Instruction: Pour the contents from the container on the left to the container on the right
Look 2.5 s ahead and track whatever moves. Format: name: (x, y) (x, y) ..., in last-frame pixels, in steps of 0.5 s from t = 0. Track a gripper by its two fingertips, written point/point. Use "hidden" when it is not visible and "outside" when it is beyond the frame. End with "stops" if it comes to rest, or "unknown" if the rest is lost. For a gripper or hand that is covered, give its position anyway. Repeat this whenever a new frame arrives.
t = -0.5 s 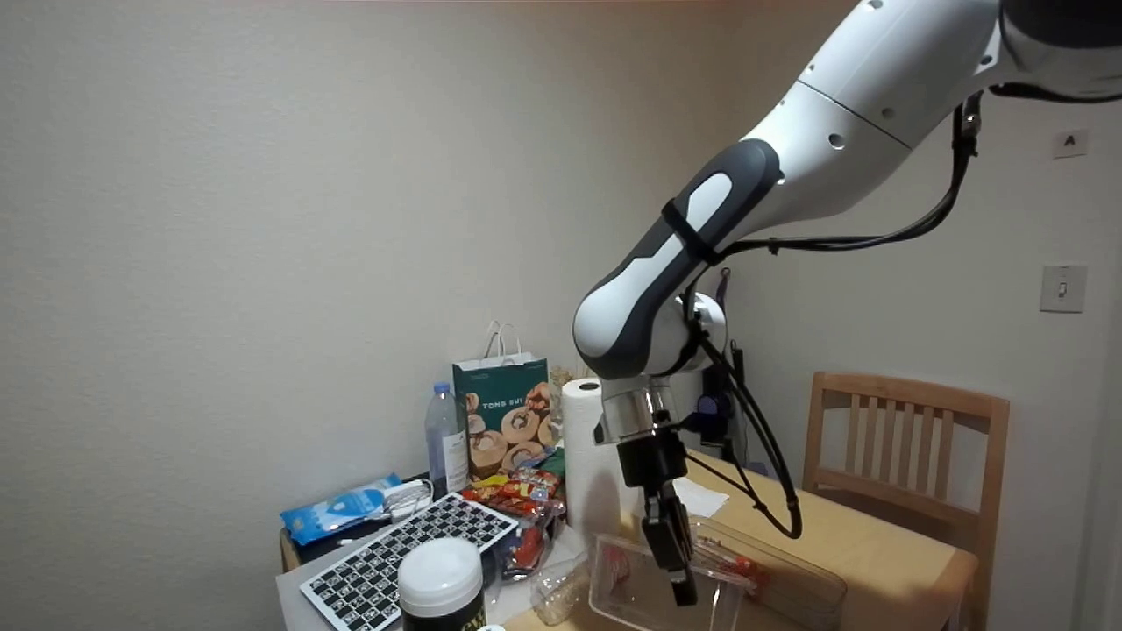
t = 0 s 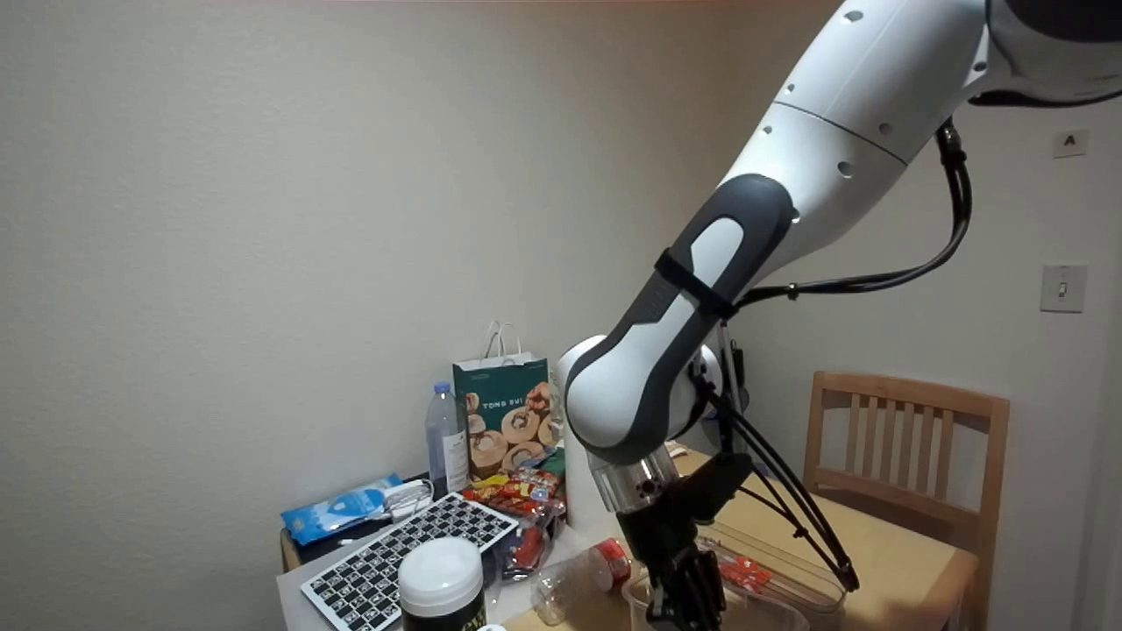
clear plastic container: (712, 622) (711, 625) (699, 613) (684, 617) (677, 621) (680, 612)
gripper: outside outside (698, 629)/outside outside outside outside

